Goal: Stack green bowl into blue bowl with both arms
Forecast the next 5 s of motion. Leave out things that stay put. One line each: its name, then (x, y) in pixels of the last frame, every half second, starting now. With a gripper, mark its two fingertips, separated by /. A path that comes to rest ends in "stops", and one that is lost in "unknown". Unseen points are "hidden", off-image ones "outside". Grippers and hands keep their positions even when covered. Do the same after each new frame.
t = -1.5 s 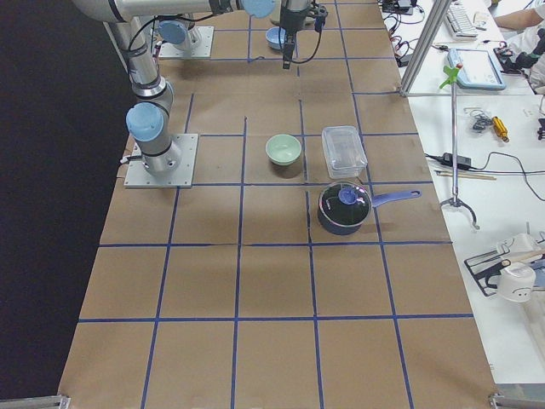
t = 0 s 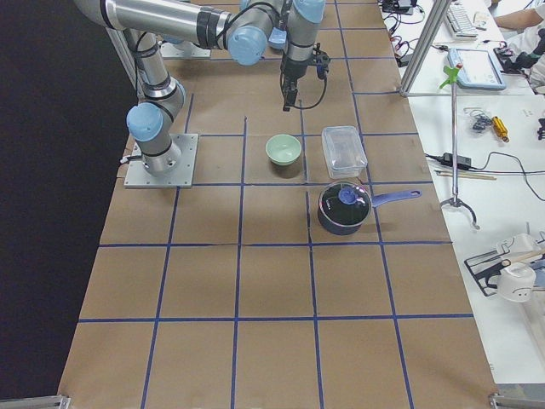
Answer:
green bowl: (284, 150) (284, 150) (284, 150) (284, 150) (284, 150) (284, 146) (286, 141) (287, 133) (287, 120) (288, 108) (292, 93)
blue bowl: (279, 38) (279, 38) (279, 38) (279, 38) (279, 38) (285, 47) (292, 57) (295, 63) hidden hidden hidden
right gripper: (286, 111)/(287, 107) (286, 131)/(286, 126) (286, 149)/(287, 143) (289, 162)/(289, 156) (285, 168)/(286, 162) (286, 163)/(287, 158) (288, 157)/(288, 153) (289, 148)/(289, 145) (290, 136)/(290, 133) (291, 124)/(291, 121) (292, 108)/(292, 105)
left gripper: outside outside (277, 29)/(278, 26) (278, 46)/(278, 42) (279, 48)/(280, 44) (285, 54)/(285, 51) (291, 62)/(291, 59) (294, 66)/(295, 63) outside outside outside

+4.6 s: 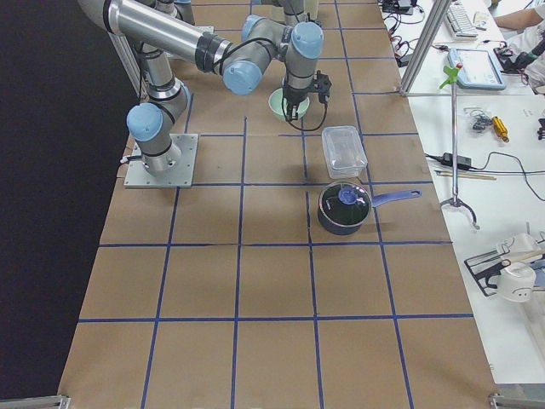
green bowl: (289, 104) (293, 89) (297, 73) (295, 62) (296, 68) (297, 74) (298, 80) stops
right gripper: (291, 120)/(291, 118) (293, 103)/(293, 101) (295, 86)/(295, 84) (288, 74)/(289, 71) (288, 78)/(290, 75) (290, 84)/(292, 82) (292, 90)/(293, 87) (295, 90)/(296, 86) (298, 89)/(299, 85) (295, 81)/(297, 77) (289, 75)/(291, 71)

